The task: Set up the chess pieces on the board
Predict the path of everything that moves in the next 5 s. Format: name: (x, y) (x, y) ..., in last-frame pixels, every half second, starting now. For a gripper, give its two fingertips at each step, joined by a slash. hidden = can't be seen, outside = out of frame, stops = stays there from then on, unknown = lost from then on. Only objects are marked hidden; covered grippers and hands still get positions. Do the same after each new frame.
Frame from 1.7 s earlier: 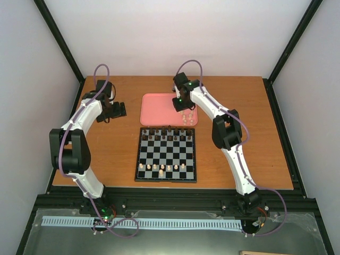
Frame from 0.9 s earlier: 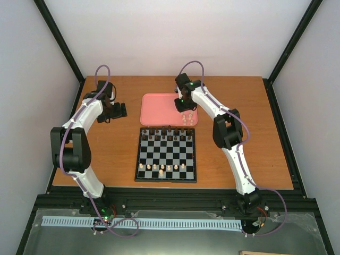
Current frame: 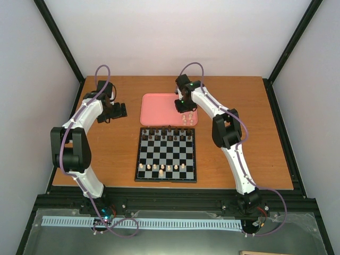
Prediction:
white bishop: hidden hidden (180, 106) (171, 95) (161, 84) (156, 72) (153, 68) stops
white pawn: hidden (182, 112) (179, 108) (168, 97) (157, 87) (150, 74) (147, 70) stops
robot's left gripper: (107, 119)/(125, 114) (107, 119)/(125, 114) (107, 119)/(125, 114) (122, 112)/(136, 102) (130, 87)/(133, 75) (137, 79)/(136, 67) (149, 74)/(147, 63) (149, 72)/(148, 65) (149, 70)/(148, 66) (149, 70)/(148, 68) (148, 71)/(148, 70)
robot's right gripper: (181, 112)/(183, 111) (181, 110)/(183, 110) (181, 106)/(183, 105) (175, 97)/(177, 97) (164, 83)/(165, 83) (159, 71)/(160, 71) stops

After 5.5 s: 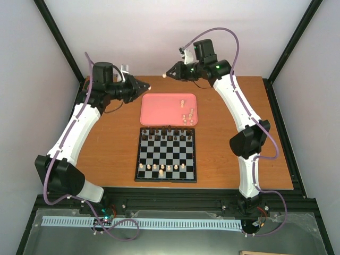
white bishop: (165, 75) (175, 92) (180, 100) (180, 103) (180, 104) (182, 105) stops
robot's left gripper: (149, 87)/(149, 86) (175, 134)/(176, 134) (192, 155)/(193, 156) (193, 162)/(194, 164) (193, 166)/(193, 167) (192, 168)/(193, 169) (192, 168)/(193, 169) (191, 167)/(192, 168) (189, 166)/(192, 169) (188, 165)/(192, 169) (190, 162)/(195, 168)
robot's right gripper: (167, 75)/(169, 75) (176, 92)/(178, 92) (182, 101)/(183, 101) (182, 103)/(184, 103) (182, 103)/(183, 103) (184, 104)/(185, 104) stops

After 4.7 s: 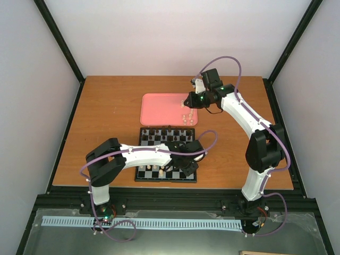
robot's left gripper: (190, 164)/(193, 169) (189, 158)/(197, 168) (183, 152)/(188, 156) (181, 158)/(181, 158) (182, 160)/(182, 160) (183, 164)/(183, 164) (182, 166)/(182, 166) (185, 159)/(185, 159) (187, 161)/(187, 161) (188, 163)/(188, 163) (188, 164)/(188, 164)

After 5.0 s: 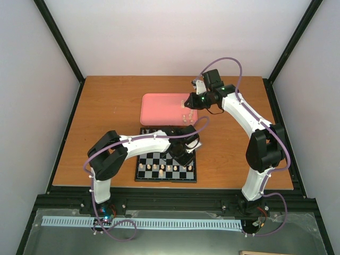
white bishop: (184, 106) (184, 106) (184, 106) (185, 105) (192, 92) (186, 99) (182, 111) (178, 120) hidden hidden hidden
robot's left gripper: (188, 164)/(188, 164) (186, 165)/(186, 165) (185, 164)/(185, 164) (185, 157)/(187, 158) (175, 137)/(178, 139) (144, 114)/(148, 114) (135, 109)/(139, 109) (134, 107)/(139, 107) (124, 100)/(142, 98) (121, 103)/(140, 101) (119, 108)/(138, 106)
robot's right gripper: (186, 105)/(187, 105) (186, 105)/(187, 105) (186, 105)/(187, 105) (187, 105)/(188, 105) (194, 92)/(195, 92) (189, 96)/(190, 97) (183, 109)/(184, 110) (178, 126)/(179, 126) (182, 143)/(183, 142) (183, 167)/(184, 166) (182, 175)/(184, 174)

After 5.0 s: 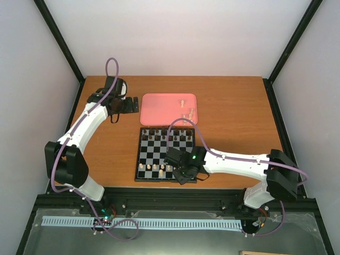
robot's right gripper: (182, 175)/(183, 174) (176, 172)/(178, 171) (175, 171)/(176, 170) (176, 174)/(177, 172) (174, 176)/(179, 171) (167, 157)/(174, 152) (178, 155)/(185, 151) (179, 122)/(187, 119) (177, 107)/(188, 104) (179, 99)/(188, 97) (178, 103)/(185, 102)

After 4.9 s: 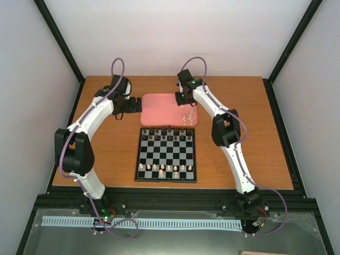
robot's left gripper: (123, 110)/(141, 108) (123, 110)/(141, 107) (122, 110)/(140, 108) (120, 109)/(139, 107) (119, 116)/(137, 114) (119, 119)/(137, 117) stops
robot's right gripper: (178, 103)/(185, 101) (179, 102)/(184, 101) (180, 102)/(182, 102) (166, 104)/(169, 103) (165, 159)/(167, 158) (165, 169)/(167, 167) (165, 170)/(167, 168) (165, 171)/(167, 169) (166, 171)/(167, 169) (166, 172)/(168, 170) (164, 175)/(169, 169)

